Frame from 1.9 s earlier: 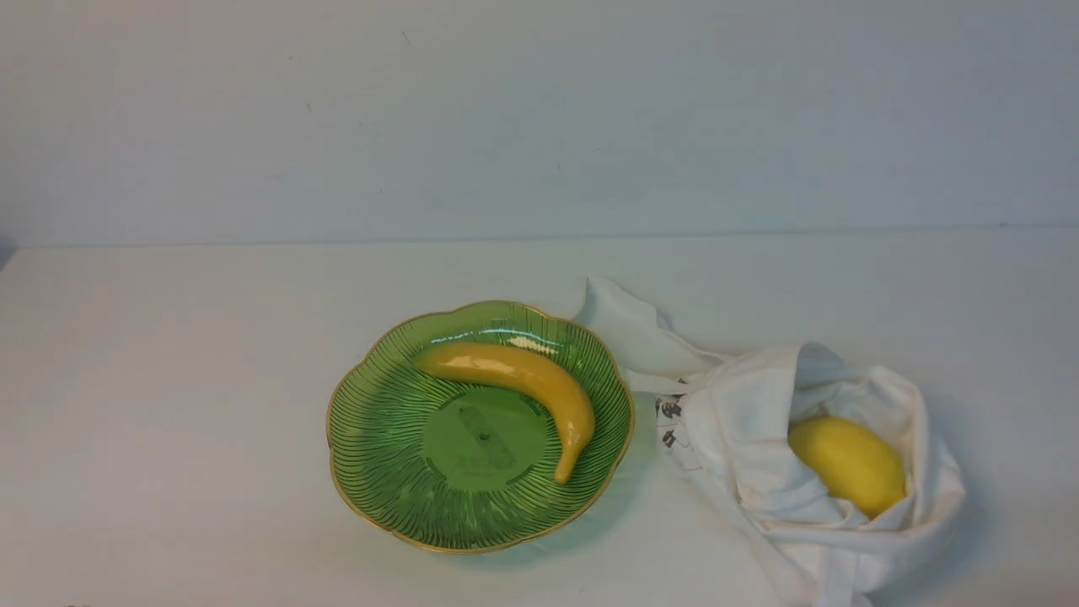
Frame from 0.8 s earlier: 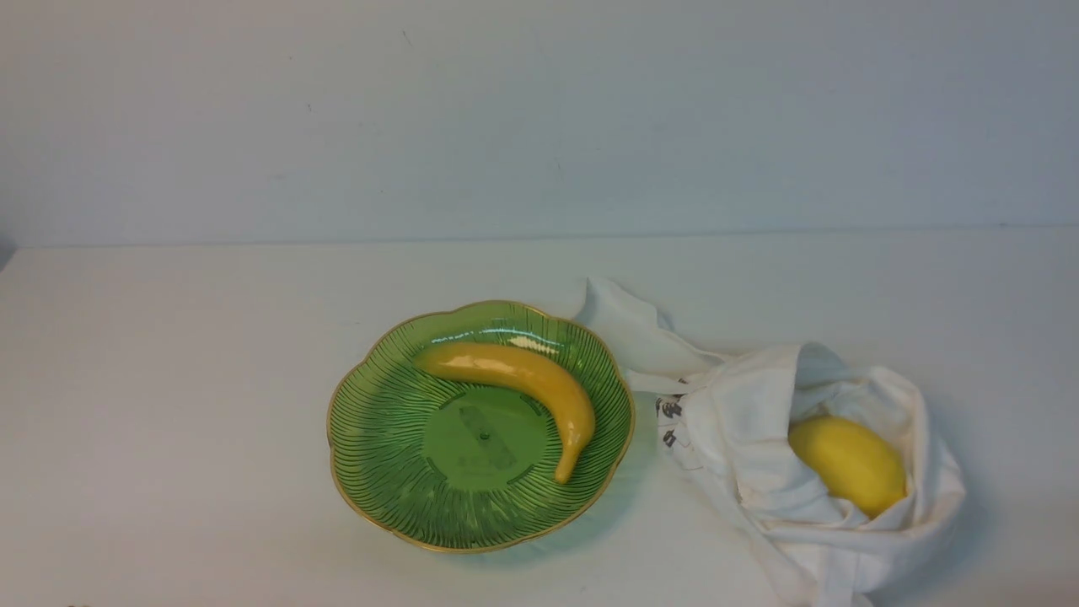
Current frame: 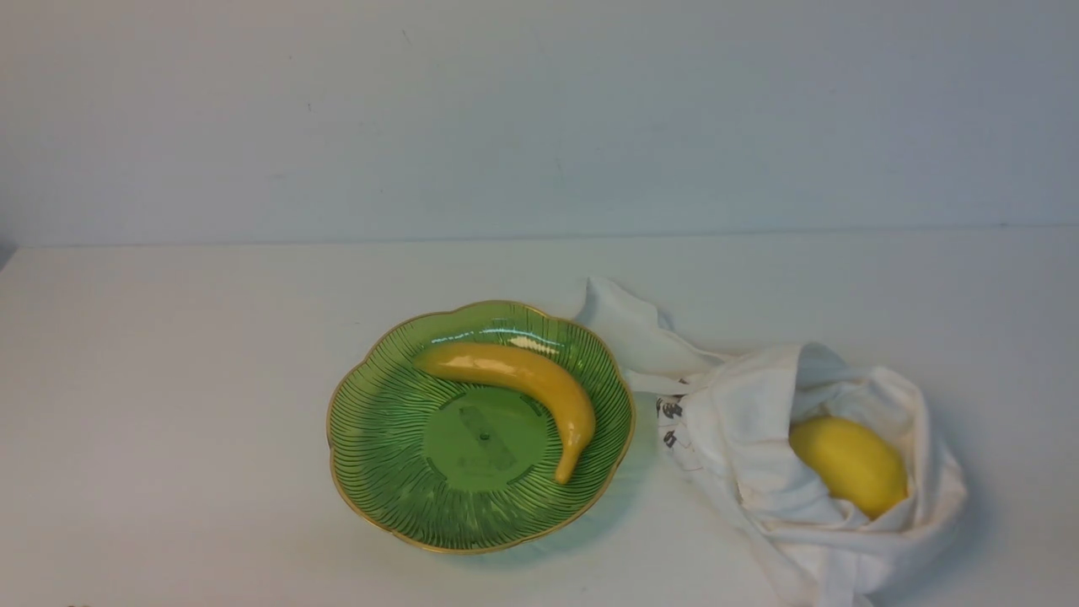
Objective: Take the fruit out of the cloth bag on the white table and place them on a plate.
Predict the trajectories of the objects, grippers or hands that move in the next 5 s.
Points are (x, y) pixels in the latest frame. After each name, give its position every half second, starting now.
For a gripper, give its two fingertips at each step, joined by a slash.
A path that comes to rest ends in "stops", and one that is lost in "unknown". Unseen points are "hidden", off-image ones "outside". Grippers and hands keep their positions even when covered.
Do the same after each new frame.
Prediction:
yellow lemon: (848, 465) (848, 465) (848, 465) (847, 467) (845, 469) (845, 470) (856, 465) (861, 441) (664, 419) (532, 413) (420, 454)
robot's right gripper: outside outside (947, 402)/(949, 402) (812, 409)/(860, 383) (819, 446)/(877, 412) (819, 476)/(868, 442) (819, 461)/(867, 433) (880, 414)/(941, 387) (604, 403)/(655, 365) (507, 407)/(558, 381) (489, 414)/(552, 384)

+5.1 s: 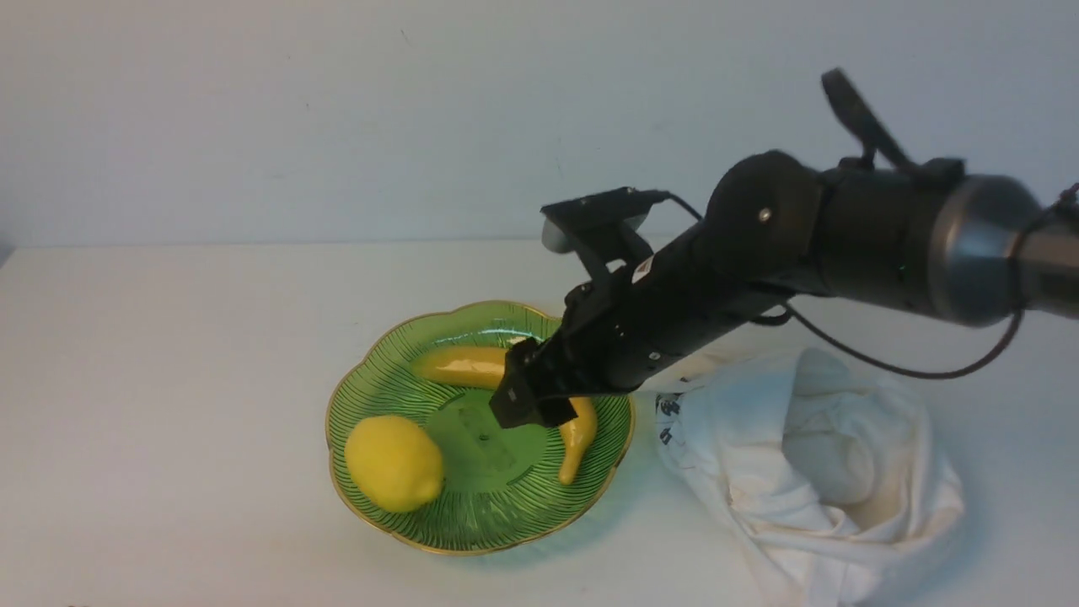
yellow lemon: (394, 464) (443, 457) (443, 456) (447, 472) stops
robot's right gripper: (502, 408)/(558, 379) (968, 139)/(968, 139) outside outside outside outside outside outside stops

